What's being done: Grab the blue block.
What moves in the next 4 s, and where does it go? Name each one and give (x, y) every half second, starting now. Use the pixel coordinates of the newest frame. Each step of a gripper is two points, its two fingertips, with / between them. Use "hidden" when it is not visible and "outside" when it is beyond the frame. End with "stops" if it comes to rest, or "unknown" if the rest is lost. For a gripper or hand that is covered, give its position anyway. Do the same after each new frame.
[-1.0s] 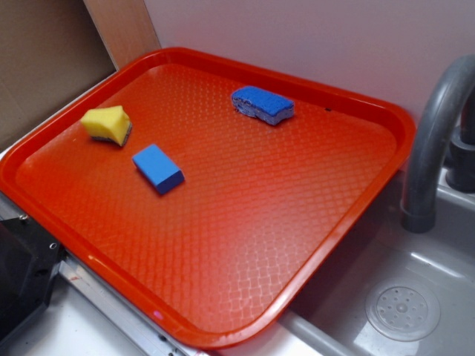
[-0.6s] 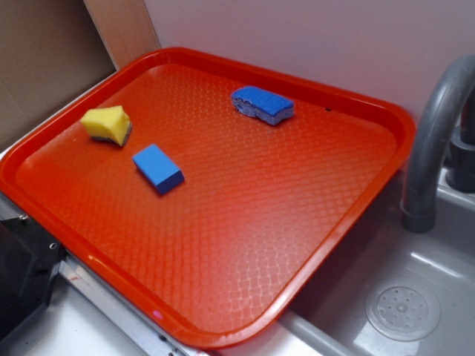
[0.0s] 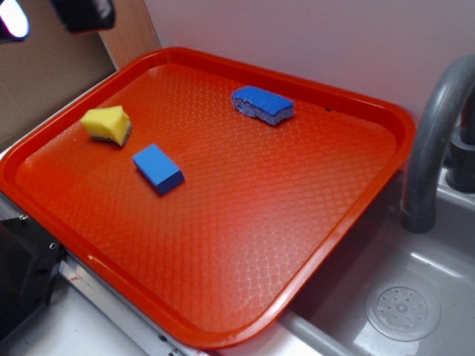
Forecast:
blue block: (158, 169) (158, 169) (158, 169) (158, 169) (158, 169) (158, 169) (168, 165) (159, 152) (131, 72)
robot's right gripper: (30, 30)/(99, 19) (90, 103)/(158, 74) (108, 135)/(170, 105) (107, 153)/(166, 126) (121, 163)/(176, 139) (136, 166)/(189, 145) (153, 164)/(193, 151) (149, 161)/(190, 153) (138, 60)/(181, 56)

